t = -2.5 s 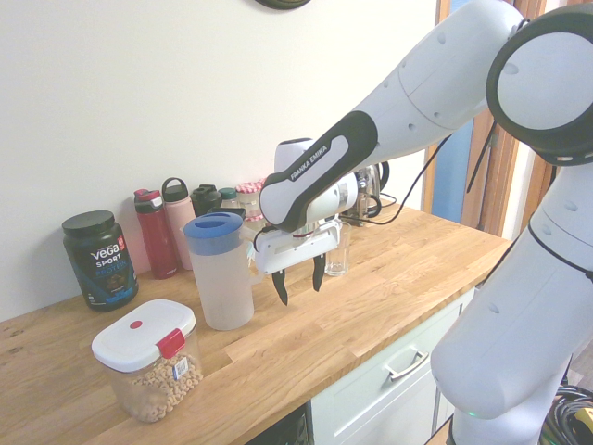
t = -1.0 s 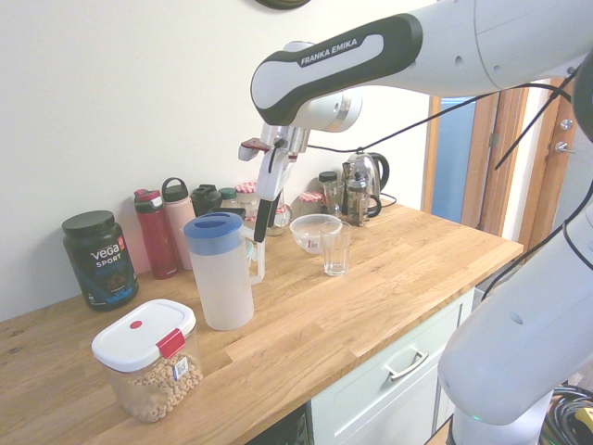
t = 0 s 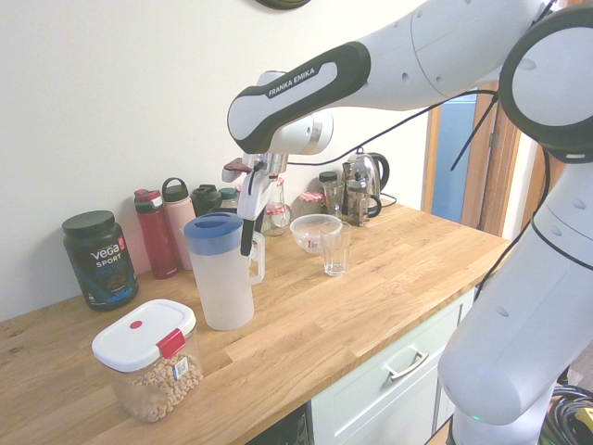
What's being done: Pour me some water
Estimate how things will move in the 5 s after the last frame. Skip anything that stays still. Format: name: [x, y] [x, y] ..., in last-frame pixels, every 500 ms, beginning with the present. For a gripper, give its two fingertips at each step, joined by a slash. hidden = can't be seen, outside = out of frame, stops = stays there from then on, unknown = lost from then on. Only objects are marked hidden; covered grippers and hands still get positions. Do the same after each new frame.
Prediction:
translucent pitcher with blue lid: [222, 271] [223, 271] [225, 265] [230, 245] [282, 216] [351, 201] [379, 193] [385, 193] [382, 199] [379, 204] [376, 205]
robot gripper: [245, 256]/[257, 235] [247, 254]/[254, 241] [250, 250]/[254, 243] [256, 227]/[260, 221] [310, 195]/[313, 191] [383, 176]/[379, 173] [406, 167]/[400, 165] [405, 168]/[399, 167] [397, 174]/[392, 172] [390, 180]/[384, 178] [387, 182]/[381, 180]

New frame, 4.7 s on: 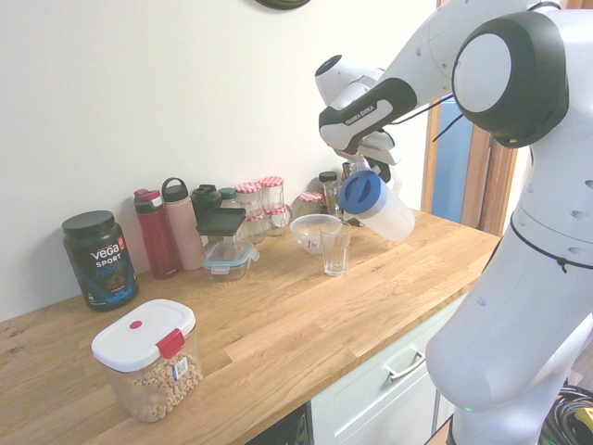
translucent pitcher with blue lid: [378, 206] [376, 205] [373, 204] [370, 198] [363, 172] [368, 167] [367, 158] [339, 179] [274, 226] [252, 249] [240, 267]
robot gripper: [387, 182]/[382, 180] [386, 182]/[381, 181] [385, 183]/[380, 181] [385, 178]/[380, 176] [387, 149]/[383, 147] [396, 146]/[393, 144] [395, 138]/[396, 135] [367, 157]/[371, 153] [295, 211]/[303, 206] [265, 237]/[276, 232] [249, 258]/[260, 253]

